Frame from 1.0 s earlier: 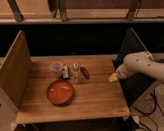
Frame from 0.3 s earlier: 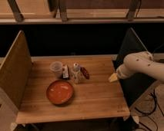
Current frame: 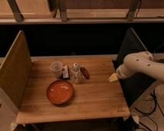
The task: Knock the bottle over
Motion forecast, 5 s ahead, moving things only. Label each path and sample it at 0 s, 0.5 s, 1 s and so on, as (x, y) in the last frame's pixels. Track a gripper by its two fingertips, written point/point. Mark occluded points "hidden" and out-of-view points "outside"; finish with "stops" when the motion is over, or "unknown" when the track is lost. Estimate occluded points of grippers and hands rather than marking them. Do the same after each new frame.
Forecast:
clear plastic bottle with white cap: (76, 74) (76, 74) (76, 74) (76, 74) (76, 74) (76, 74) (76, 74) (76, 74) (75, 74) (71, 77) (72, 72)
robot's right gripper: (121, 77)/(109, 82) (121, 77)/(110, 82) (117, 79)/(114, 80) (112, 76)/(111, 76) (96, 71)/(95, 72) (95, 71)/(95, 72) (92, 70)/(91, 70) (86, 72)/(86, 72) (80, 71)/(80, 72) (74, 72)/(74, 73) (80, 72)/(80, 73)

